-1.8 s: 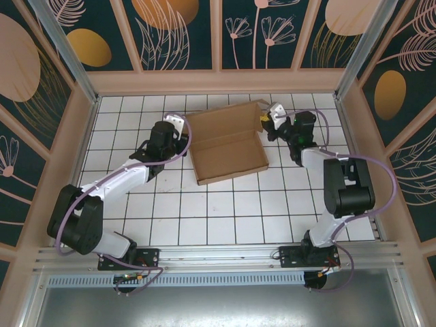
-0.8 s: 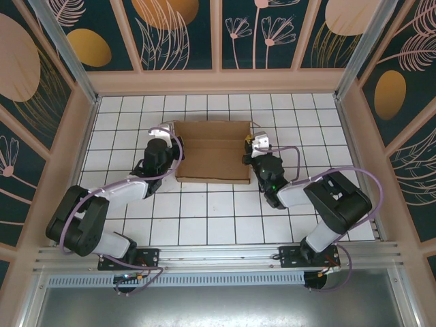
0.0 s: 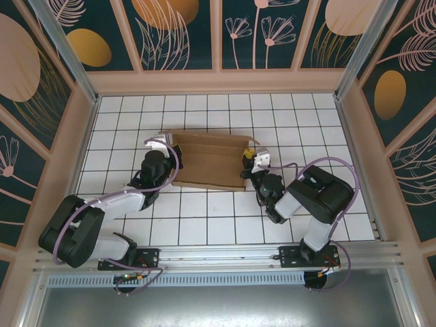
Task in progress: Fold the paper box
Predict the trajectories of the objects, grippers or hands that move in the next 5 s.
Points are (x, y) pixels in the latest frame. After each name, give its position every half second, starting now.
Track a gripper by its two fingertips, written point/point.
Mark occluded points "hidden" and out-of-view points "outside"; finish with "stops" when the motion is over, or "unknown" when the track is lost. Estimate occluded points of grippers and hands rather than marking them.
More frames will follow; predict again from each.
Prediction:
brown cardboard box: (209, 161) (207, 165) (206, 167) (205, 168) (205, 169) (206, 169) (207, 168) (208, 169) (209, 171) stops
robot's left gripper: (177, 145)/(177, 145) (175, 159)/(176, 159) (170, 169)/(170, 169) (166, 171)/(167, 171) (166, 172)/(166, 172) (168, 172)/(168, 172) (170, 172)/(170, 172) (171, 172)/(174, 172) (165, 181)/(177, 176) (156, 183)/(169, 177) (138, 180)/(153, 170)
robot's right gripper: (247, 150)/(247, 150) (242, 162)/(242, 162) (240, 167)/(240, 167) (238, 171)/(243, 169) (242, 177)/(250, 173) (269, 152)/(276, 153) (234, 141)/(234, 141) (220, 157)/(220, 157) (225, 156)/(225, 156) stops

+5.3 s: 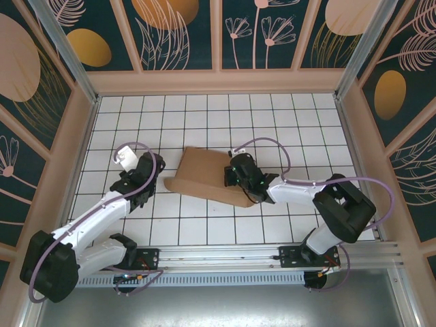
brown cardboard box: (212, 176) (213, 176) (214, 175) (214, 175) (214, 175) (213, 173) (213, 171) (212, 169) (212, 167) (215, 164) (212, 163)
robot's left gripper: (129, 168)/(144, 156) (154, 156)/(165, 152) (163, 158)/(178, 154) (170, 164)/(186, 161) (170, 163)/(183, 161) (177, 161)/(181, 159) (178, 160)/(181, 158) (178, 158)/(179, 157) (177, 157)/(179, 157) (156, 149)/(163, 144) (179, 175)/(185, 164)
robot's right gripper: (228, 169)/(228, 169) (226, 168)/(226, 168) (228, 161)/(239, 159) (246, 160)/(258, 161) (251, 169)/(263, 173) (251, 171)/(262, 178) (245, 170)/(254, 177) (244, 169)/(254, 177) (238, 166)/(243, 174) (240, 170)/(244, 174) (234, 171)/(238, 176)

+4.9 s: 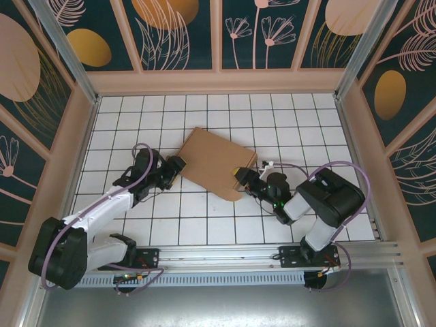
robot's left gripper: (177, 175)/(185, 164) (181, 176)/(188, 165) (185, 172)/(191, 162) (178, 176)/(186, 164) (181, 169)/(189, 158) (185, 170)/(193, 160) (185, 169)/(193, 158) (184, 169)/(192, 158) (184, 173)/(192, 162) (187, 168)/(195, 158) (187, 159)/(194, 149)
robot's right gripper: (235, 171)/(238, 176) (232, 170)/(236, 175) (231, 169)/(234, 174) (231, 169)/(235, 174) (231, 169)/(235, 174) (230, 170)/(234, 174) (230, 169)/(234, 174) (229, 169)/(233, 174) (229, 170)/(233, 175) (228, 170)/(231, 177) (225, 166)/(226, 174)

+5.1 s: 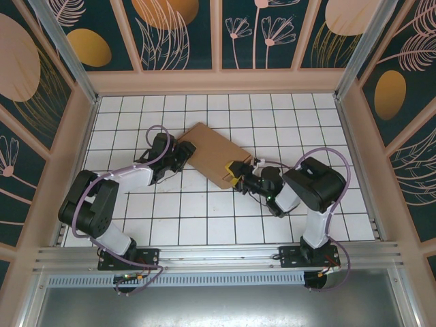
robot's left gripper: (188, 159)/(194, 149) (184, 148)/(195, 145) (191, 159)/(203, 171) (200, 154)/(208, 168) (202, 155)/(208, 171) (203, 159)/(208, 175) (206, 156)/(209, 171) (206, 152)/(206, 168) (206, 145)/(206, 152) (199, 144)/(201, 155) (205, 171)/(206, 184)
robot's right gripper: (226, 166)/(226, 174) (227, 166)/(229, 173) (231, 164)/(234, 171) (233, 161)/(236, 168) (236, 159)/(238, 167) (239, 157)/(241, 165) (239, 157)/(240, 165) (239, 155)/(240, 164) (240, 150)/(240, 159) (263, 136)/(270, 150) (271, 143)/(272, 144)

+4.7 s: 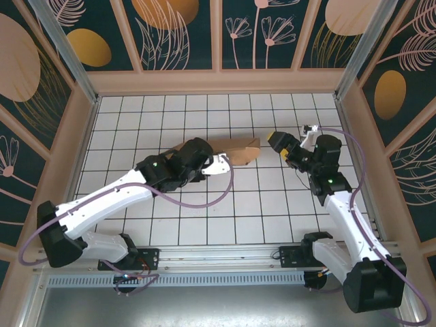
brown cardboard box: (215, 154) (217, 167) (219, 180) (219, 184) (219, 181) (220, 178) (221, 175) stops
robot's left gripper: (204, 150)/(206, 163) (207, 176)/(207, 188) (211, 181)/(211, 194) (216, 170)/(216, 191) (213, 169)/(214, 189) (211, 167)/(214, 184) (217, 159)/(220, 174) (219, 157)/(222, 173) (215, 154)/(221, 173) (215, 152)/(216, 153) (219, 159)/(220, 159)
robot's right gripper: (268, 136)/(277, 147) (261, 149)/(262, 149) (219, 176)/(220, 176) (217, 177)/(220, 178) (226, 161)/(231, 163) (244, 133)/(246, 134) (242, 136)/(245, 137) (244, 145)/(247, 146) (245, 151)/(248, 152) stops

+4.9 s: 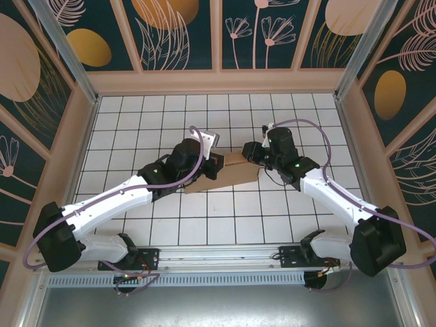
robot's left gripper: (223, 157)/(223, 157) (211, 159)/(212, 159) (212, 159)/(212, 159) (212, 160)/(212, 160) (212, 160)/(212, 160) (212, 160)/(212, 160) (195, 159)/(195, 159) (178, 167)/(178, 167) (175, 165)/(175, 164) (170, 168)/(170, 168) (172, 168)/(172, 168)
robot's right gripper: (244, 149)/(247, 150) (242, 149)/(246, 151) (253, 143)/(262, 146) (255, 155)/(263, 157) (261, 147)/(269, 150) (238, 156)/(240, 156) stops

